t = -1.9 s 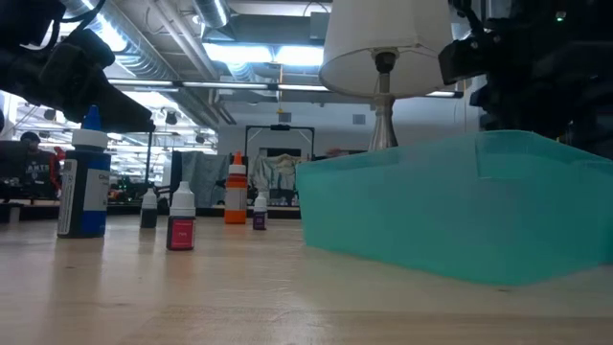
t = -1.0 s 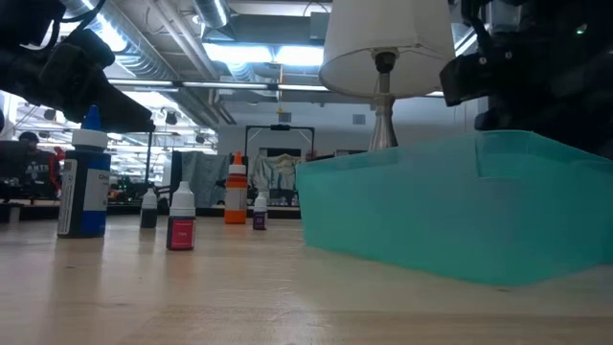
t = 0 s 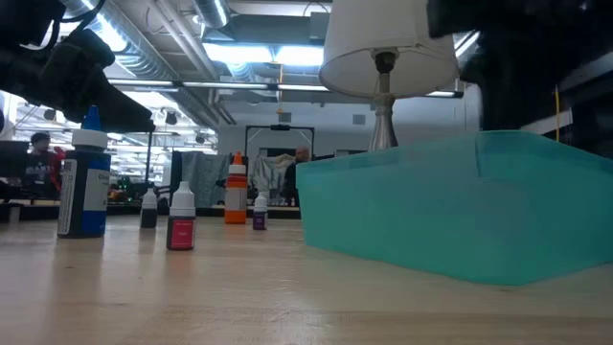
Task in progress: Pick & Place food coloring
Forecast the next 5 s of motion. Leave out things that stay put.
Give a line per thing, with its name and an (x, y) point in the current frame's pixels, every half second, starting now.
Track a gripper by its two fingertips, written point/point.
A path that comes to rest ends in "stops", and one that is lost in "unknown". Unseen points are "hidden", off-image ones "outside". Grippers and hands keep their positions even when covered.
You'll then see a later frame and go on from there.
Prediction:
large purple food coloring bottle: hidden hidden hidden hidden hidden hidden hidden (560, 56) (506, 81) (470, 103) hidden
robot's right gripper: (500, 141)/(489, 145) (430, 78)/(419, 91) (557, 1)/(497, 50) outside outside outside outside outside (487, 59)/(484, 64) (465, 96)/(471, 98) (456, 148)/(466, 148)

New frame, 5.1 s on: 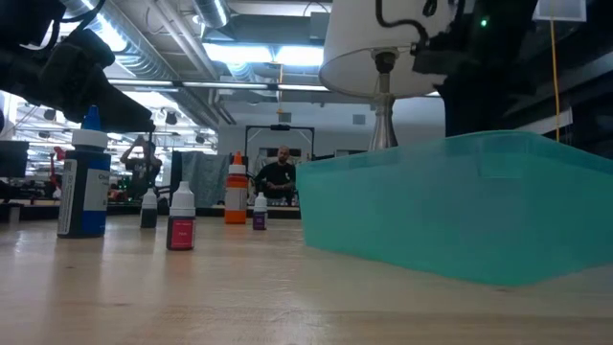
large pink food coloring bottle: hidden hidden hidden hidden hidden hidden hidden hidden (400, 122) (424, 113) (451, 117)
robot's right gripper: (457, 157)/(468, 157) (447, 168)/(462, 168) (442, 142)/(463, 146) (424, 132)/(441, 134) (409, 161)/(427, 163) (405, 170)/(422, 171) (406, 177)/(419, 177) (405, 172)/(412, 173) (396, 125)/(401, 128) (417, 69)/(421, 75) (460, 114)/(463, 119)

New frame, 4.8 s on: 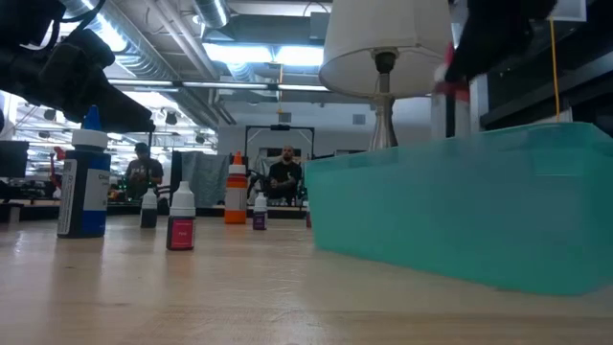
large pink food coloring bottle: (450, 103) (453, 145) (447, 174) (443, 180) stops
robot's right gripper: (457, 91)/(459, 97) (456, 135)/(462, 139) (449, 166)/(456, 168) (444, 166)/(457, 170) (431, 99)/(442, 106) (432, 70)/(435, 83) (456, 90)/(453, 103) (448, 86)/(455, 99) (458, 105)/(465, 117) (467, 84)/(474, 103) (476, 67)/(482, 90)

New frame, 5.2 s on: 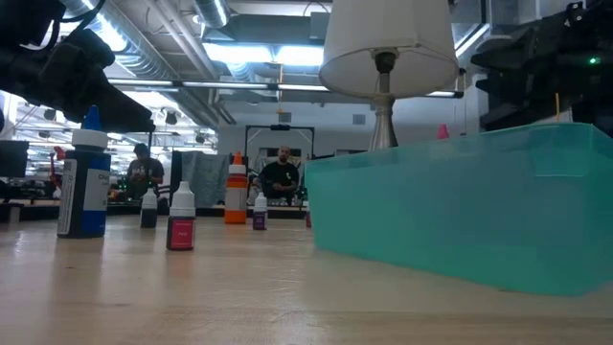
robot's left gripper: (156, 130)/(152, 119) (156, 130)/(152, 119) (156, 130)/(152, 119) (160, 120)/(157, 105) (167, 91)/(164, 73) (192, 65)/(198, 49) (235, 73)/(247, 63) (265, 97)/(282, 91) (283, 149)/(305, 147) (296, 185)/(317, 187) (294, 185)/(315, 189)

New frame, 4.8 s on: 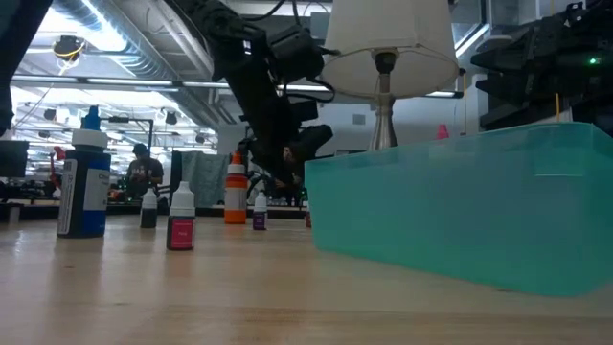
small red food coloring bottle: (312, 212) (312, 212) (312, 212) (312, 212) (312, 212) (312, 212) (312, 212) hidden hidden (332, 104) (369, 83)
robot's left gripper: (292, 186)/(313, 190) (296, 184)/(317, 189) (306, 184)/(322, 190) (305, 198)/(320, 206) (307, 204)/(320, 211) (310, 206)/(316, 210) (315, 207)/(318, 208) (319, 198)/(322, 199) (319, 155)/(322, 154) (323, 89)/(327, 86) (391, 78)/(397, 73)

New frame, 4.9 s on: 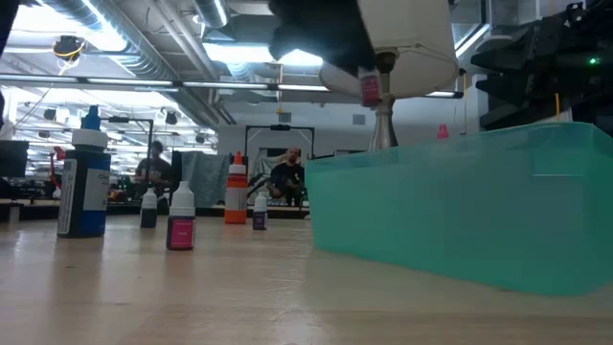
robot's left gripper: (371, 79)/(376, 74) (463, 100)/(472, 95) (495, 151)/(505, 148) (505, 213)/(516, 214) (498, 212)/(527, 212) (453, 168)/(495, 165) (392, 122)/(422, 121) (337, 107)/(363, 110) (263, 134)/(284, 141) (259, 181)/(271, 189) (253, 203)/(264, 210)
robot's right gripper: (478, 64)/(483, 88) (478, 65)/(483, 88) (478, 66)/(483, 89) (477, 68)/(483, 91) (476, 72)/(482, 93) (476, 72)/(482, 94) (476, 73)/(482, 94) (476, 74)/(482, 95) (475, 82)/(481, 101) stops

